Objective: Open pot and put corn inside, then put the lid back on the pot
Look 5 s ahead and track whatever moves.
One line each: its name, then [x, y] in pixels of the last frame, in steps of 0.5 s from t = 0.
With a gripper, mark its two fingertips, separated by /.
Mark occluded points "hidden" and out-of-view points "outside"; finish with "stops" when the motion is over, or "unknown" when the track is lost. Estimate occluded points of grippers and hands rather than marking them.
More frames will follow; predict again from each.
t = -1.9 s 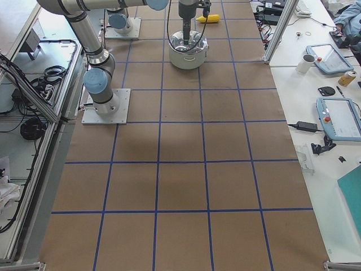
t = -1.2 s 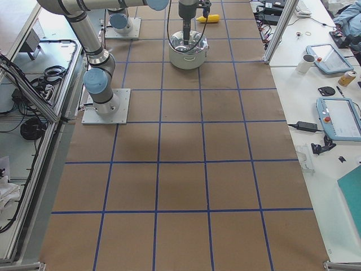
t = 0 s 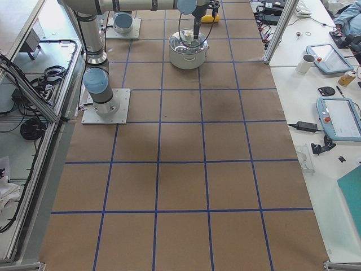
yellow corn cob: [208, 19] [208, 19] [208, 17] [209, 13] [209, 8] [209, 4] [207, 3] [200, 12] [193, 22] [192, 29] [190, 36]
glass pot lid: [188, 42] [188, 42] [188, 42] [188, 42] [189, 40] [189, 38] [190, 36] [190, 39] [190, 41] [190, 45] [191, 49]
robot's left gripper: [211, 1]/[213, 7] [212, 12]/[214, 18] [211, 16]/[213, 21] [212, 15]/[213, 18] [213, 6]/[214, 9] [212, 0]/[213, 3] [212, 0]/[212, 3] [208, 7]/[208, 10] [200, 21]/[201, 24] [192, 33]/[193, 37] [190, 42]/[190, 45]
robot's right gripper: [197, 24]/[194, 34] [193, 26]/[191, 35] [188, 30]/[187, 39] [188, 32]/[187, 40] [188, 34]/[187, 40] [189, 33]/[188, 38] [190, 27]/[189, 32] [189, 25]/[188, 30] [189, 32]/[189, 37] [192, 41]/[193, 47] [192, 42]/[193, 48]

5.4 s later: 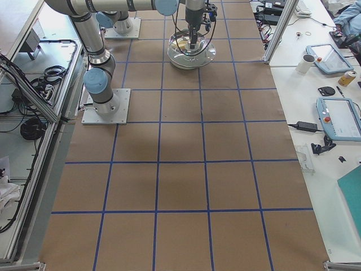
yellow corn cob: [189, 42] [188, 47] [188, 50] stops
glass pot lid: [192, 52] [192, 52] [192, 52] [192, 52] [192, 48] [191, 43] [191, 37] [190, 37] [190, 39] stops
robot's left gripper: [190, 44]/[191, 48] [190, 44]/[191, 49] [189, 38]/[190, 47] [188, 26]/[188, 35] outside/[200, 6] outside outside outside stops
robot's right gripper: [192, 42]/[192, 48] [192, 42]/[192, 48] [192, 42]/[192, 48] [192, 41]/[192, 48] [193, 38]/[193, 44] [193, 30]/[192, 35] [191, 27]/[191, 32] [191, 29]/[190, 34] [190, 32]/[189, 37] stops

